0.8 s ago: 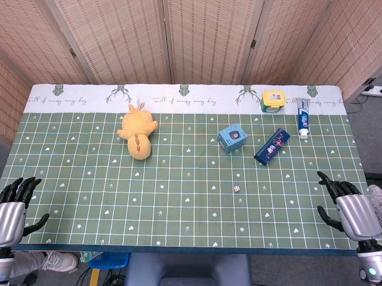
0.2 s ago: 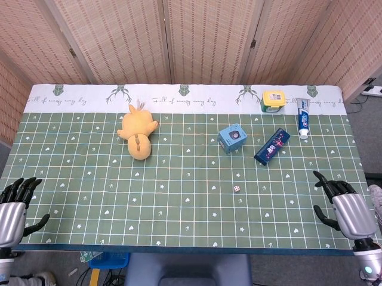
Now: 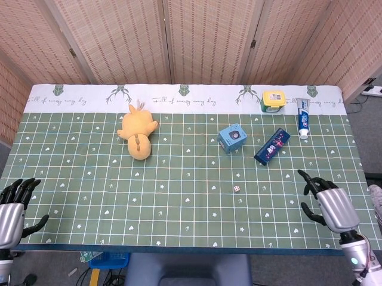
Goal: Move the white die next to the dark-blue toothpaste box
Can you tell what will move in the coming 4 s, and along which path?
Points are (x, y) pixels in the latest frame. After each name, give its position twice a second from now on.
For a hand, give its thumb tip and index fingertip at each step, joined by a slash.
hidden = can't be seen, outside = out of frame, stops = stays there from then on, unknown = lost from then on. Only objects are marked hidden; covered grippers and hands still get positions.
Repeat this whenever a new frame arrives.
small white die: (237, 189) (237, 189) (237, 189) (237, 189) (237, 188) (244, 178) (241, 161) (242, 151) (249, 151)
left robot hand: (48, 216)/(40, 181) (44, 219)/(35, 184) stops
right robot hand: (302, 203)/(298, 170) (259, 199)/(250, 182) (249, 196)/(242, 182) (241, 193)/(235, 183) (238, 192)/(234, 185) (244, 181)/(242, 175) (249, 165)/(246, 146) (261, 160)/(257, 130) (276, 166)/(269, 136)

